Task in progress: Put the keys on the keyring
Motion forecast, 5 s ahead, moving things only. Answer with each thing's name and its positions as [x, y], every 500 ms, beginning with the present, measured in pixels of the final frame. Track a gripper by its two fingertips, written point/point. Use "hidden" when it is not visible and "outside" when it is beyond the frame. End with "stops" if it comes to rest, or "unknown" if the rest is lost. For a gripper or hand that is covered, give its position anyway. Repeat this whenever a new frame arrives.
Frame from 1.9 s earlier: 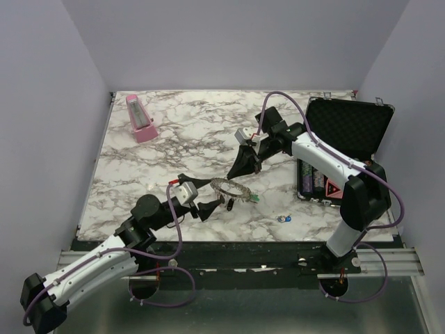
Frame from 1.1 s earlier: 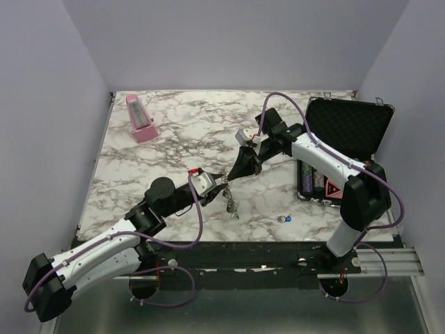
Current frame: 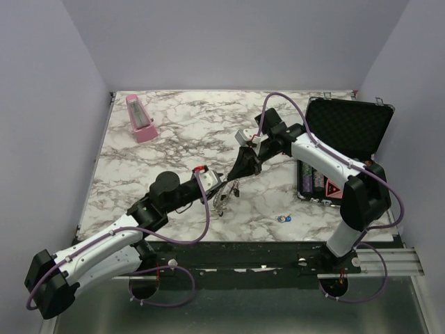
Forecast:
large metal keyring with keys: [223, 194] [225, 194] [228, 194] [229, 194] [223, 193] [222, 203] [220, 204] [219, 202] [221, 201] [221, 200] [223, 198]
robot's left gripper: [223, 174]/[227, 181] [219, 171]/[225, 182] [224, 177]/[226, 182] [227, 181]/[227, 181] [222, 182]/[222, 182] [221, 193]/[221, 193] [217, 193]/[217, 193] [217, 189]/[217, 189] [218, 189]/[218, 189] [217, 189]/[217, 189] [203, 178]/[212, 195]
robot's right gripper: [227, 179]/[227, 179] [227, 179]/[227, 179] [227, 179]/[227, 179] [227, 180]/[227, 180] [232, 183]/[227, 174] [230, 188]/[225, 179] [226, 195]/[222, 189] [224, 194]/[220, 188] [221, 192]/[219, 190] [219, 190]/[219, 190] [222, 186]/[222, 186]

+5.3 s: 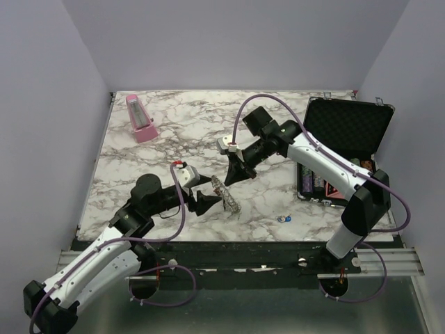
large metal keyring with keys: [226, 195] [225, 199] [225, 198] [221, 201] [217, 202] [216, 199] [216, 196] [216, 197] [215, 198] [217, 198] [219, 197]
robot's left gripper: [212, 179]/[221, 197] [220, 182]/[224, 191] [226, 185]/[226, 185] [221, 190]/[221, 190] [216, 186]/[216, 186] [217, 184]/[217, 184] [216, 182]/[216, 182] [215, 182]/[215, 182] [215, 183]/[215, 183] [215, 182]/[215, 182] [214, 181]/[217, 186]
robot's right gripper: [225, 184]/[225, 184] [227, 186]/[227, 186] [227, 187]/[227, 187] [226, 189]/[223, 183] [224, 196]/[220, 191] [222, 195]/[218, 189] [220, 192]/[216, 187] [218, 187]/[216, 181] [218, 186]/[216, 183] [217, 185]/[217, 184] [218, 186]/[218, 186]

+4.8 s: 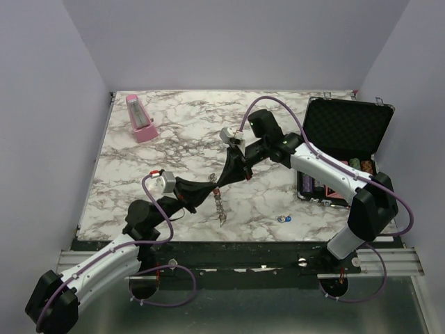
large metal keyring with keys: [218, 198] [221, 194] [225, 194] [227, 196] [227, 196] [227, 195] [227, 195] [225, 199] [222, 203] [219, 203] [218, 201]
robot's left gripper: [216, 182]/[216, 182] [200, 173]/[212, 191] [207, 170]/[220, 189] [222, 177]/[227, 188] [227, 178]/[229, 184] [227, 182]/[228, 185] [227, 182]/[228, 184] [226, 183]/[226, 183] [219, 189]/[219, 189] [217, 189]/[217, 189] [217, 186]/[217, 186]
robot's right gripper: [217, 185]/[217, 185] [222, 183]/[222, 183] [227, 180]/[227, 180] [229, 182]/[229, 182] [229, 182]/[229, 182] [229, 182]/[229, 182] [229, 182]/[229, 182] [229, 184]/[229, 183] [231, 195]/[224, 185] [228, 192]/[222, 183] [223, 190]/[219, 185]

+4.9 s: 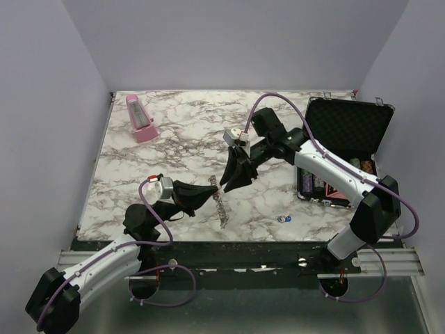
robot's left gripper: [217, 187]/[217, 187] [215, 183]/[215, 183] [215, 182]/[215, 182] [208, 174]/[217, 189] [214, 178]/[222, 194] [223, 186]/[225, 192] [226, 189]/[226, 191] stops
robot's right gripper: [224, 190]/[220, 185] [221, 189]/[219, 186] [218, 186]/[217, 186] [221, 186]/[221, 186] [226, 191]/[226, 191] stops

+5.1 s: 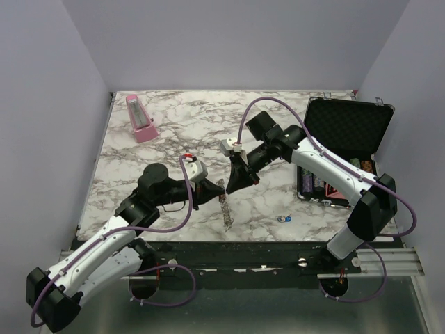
large metal keyring with keys: [225, 204] [220, 209] [220, 212] [222, 217] [222, 216] [220, 217] [219, 215] [213, 206] [209, 208] [206, 212] [207, 212]
robot's left gripper: [225, 191]/[225, 191] [219, 198]/[219, 198] [220, 201]/[220, 201] [222, 204]/[222, 204] [222, 204]/[222, 204] [221, 204]/[221, 204] [220, 203]/[220, 203] [213, 192]/[213, 192] [208, 196]/[208, 196] [205, 199]/[205, 199] [205, 199]/[205, 199]
robot's right gripper: [227, 192]/[227, 192] [231, 199]/[224, 189] [236, 208]/[226, 197] [231, 209]/[224, 201] [227, 207]/[223, 203] [226, 207]/[223, 205] [228, 210]/[220, 200] [257, 185]/[254, 169] [278, 220]/[273, 204] [279, 217]/[277, 203] [280, 219]/[279, 208]

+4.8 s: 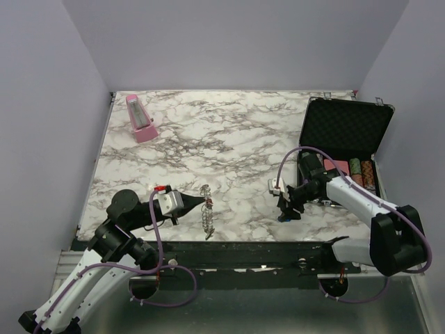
large metal keyring with keys: [207, 212] [207, 212] [205, 212] [206, 212] [205, 212] [206, 212] [206, 212] [211, 211] [216, 209] [224, 211] [232, 213]
blue key: [284, 219] [284, 219] [284, 219] [284, 219] [284, 219] [284, 219] [284, 219] [275, 209] [264, 198] [255, 193] [252, 195]
robot's left gripper: [205, 199]/[205, 199] [205, 199]/[205, 199] [205, 200]/[205, 200] [205, 200]/[205, 200] [205, 200]/[205, 200] [205, 200]/[205, 200] [205, 200]/[205, 200] [205, 200]/[205, 200] [210, 201]/[210, 201] [222, 195]/[222, 195] [234, 198]/[234, 198]
robot's right gripper: [280, 219]/[278, 206] [280, 219]/[279, 210] [280, 220]/[279, 212] [280, 219]/[279, 214] [279, 219]/[278, 215] [278, 219]/[278, 216] [278, 218]/[278, 217] [275, 208]/[275, 208] [267, 191]/[267, 191] [255, 190]/[255, 190] [255, 191]/[255, 191]

